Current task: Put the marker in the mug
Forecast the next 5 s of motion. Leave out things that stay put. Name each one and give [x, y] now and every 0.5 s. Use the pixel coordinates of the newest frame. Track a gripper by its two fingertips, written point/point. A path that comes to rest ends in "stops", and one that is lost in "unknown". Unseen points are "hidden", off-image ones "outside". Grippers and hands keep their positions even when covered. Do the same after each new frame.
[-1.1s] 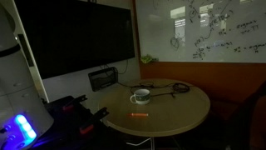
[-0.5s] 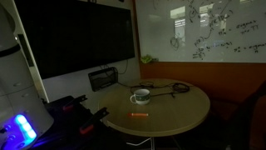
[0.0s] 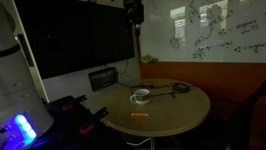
orange marker: [138, 115] [138, 115] [138, 115] [138, 115] [138, 115] [138, 115] [138, 115] [139, 115] [142, 110] [142, 98] [144, 88]
gripper: [138, 36]/[130, 38] [136, 69]/[133, 67] [137, 69]/[134, 67] [134, 92]/[134, 87] [140, 107]/[141, 101] [145, 115]/[145, 109] [145, 117]/[145, 113] [146, 116]/[146, 114] [151, 111]/[151, 111] [148, 95]/[149, 95] [147, 82]/[148, 81]

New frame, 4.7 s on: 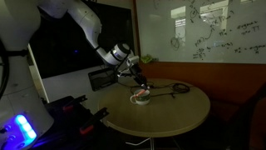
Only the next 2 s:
orange marker: [141, 93] [145, 85] [145, 89] [143, 93] [143, 97]
gripper: [147, 89]/[148, 89] [149, 81]/[150, 80] [146, 88]/[147, 87] [145, 87]/[150, 85] [141, 83]/[146, 81]

